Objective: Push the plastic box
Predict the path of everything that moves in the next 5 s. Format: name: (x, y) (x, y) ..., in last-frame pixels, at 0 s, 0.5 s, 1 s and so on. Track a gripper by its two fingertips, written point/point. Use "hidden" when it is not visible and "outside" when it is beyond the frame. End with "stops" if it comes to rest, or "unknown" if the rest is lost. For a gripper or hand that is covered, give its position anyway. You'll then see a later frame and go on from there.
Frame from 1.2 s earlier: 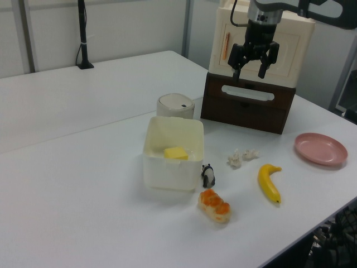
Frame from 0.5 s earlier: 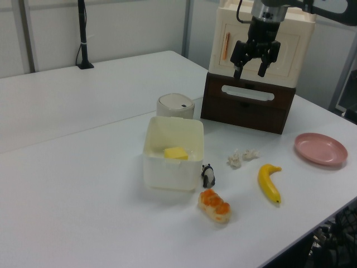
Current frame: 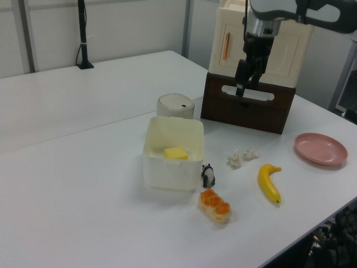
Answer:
translucent plastic box: (173, 154) (173, 154) (173, 154) (173, 154) (173, 154) (173, 154) (173, 154) (173, 154) (168, 152) (159, 150) (153, 149)
yellow block: (176, 156) (176, 156) (176, 156) (176, 156) (176, 156) (176, 156) (176, 156) (176, 155) (172, 155) (165, 153) (159, 151)
gripper: (254, 88)/(240, 94) (241, 107)/(242, 117) (228, 123)/(231, 137) (227, 129)/(232, 142) (223, 134)/(228, 148) (213, 141)/(217, 156) (211, 140)/(211, 155) (209, 141)/(209, 156) (207, 140)/(206, 154) (197, 137)/(194, 152) (192, 137)/(189, 151)

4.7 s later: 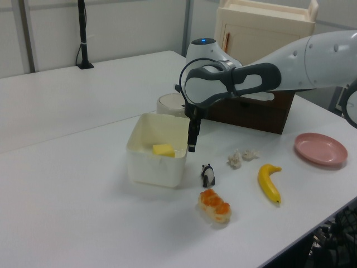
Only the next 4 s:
translucent plastic box: (158, 150) (150, 148) (141, 147) (137, 146) stops
yellow block: (163, 152) (156, 151) (147, 149) (142, 148) stops
gripper: (195, 136)/(192, 151) (188, 135)/(185, 151) (178, 130)/(174, 145) (174, 122)/(170, 138) (187, 101)/(181, 116) (245, 69)/(227, 78) (252, 80)/(227, 81) (249, 87)/(225, 88) (250, 87)/(225, 88)

